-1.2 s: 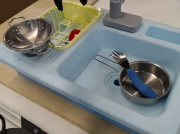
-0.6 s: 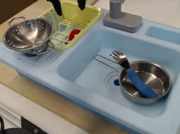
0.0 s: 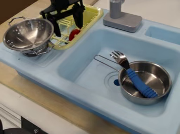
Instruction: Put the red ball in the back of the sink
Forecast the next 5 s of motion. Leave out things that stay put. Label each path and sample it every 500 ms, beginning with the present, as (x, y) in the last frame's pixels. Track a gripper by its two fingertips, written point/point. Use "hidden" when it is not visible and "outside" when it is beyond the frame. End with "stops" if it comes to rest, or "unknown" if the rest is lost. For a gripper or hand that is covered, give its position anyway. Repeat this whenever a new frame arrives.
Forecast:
red ball: (75, 36) (75, 35) (76, 35) (76, 35) (76, 30) (75, 24) (77, 19) (82, 16) (87, 13) (100, 19) (118, 28)
black robot gripper: (59, 36)/(80, 28) (60, 39)/(80, 30) (64, 40)/(82, 30) (68, 41)/(83, 30) (68, 36)/(84, 26) (67, 30)/(84, 21) (68, 25)/(86, 17) (72, 22)/(92, 14) (76, 19)/(98, 11) (89, 25)/(112, 18) (106, 34)/(131, 28)

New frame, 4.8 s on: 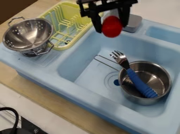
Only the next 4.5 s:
red ball: (112, 27) (129, 30) (144, 28) (150, 27) (157, 25) (159, 29) (160, 32) stops
black robot gripper: (99, 32)/(124, 27) (117, 35)/(141, 31) (132, 32)/(156, 29) (138, 31)/(163, 28) (145, 30)/(169, 27) (142, 33)/(169, 30) (136, 36)/(165, 33) (129, 35)/(159, 32) (119, 35)/(151, 32) (101, 43)/(134, 42)

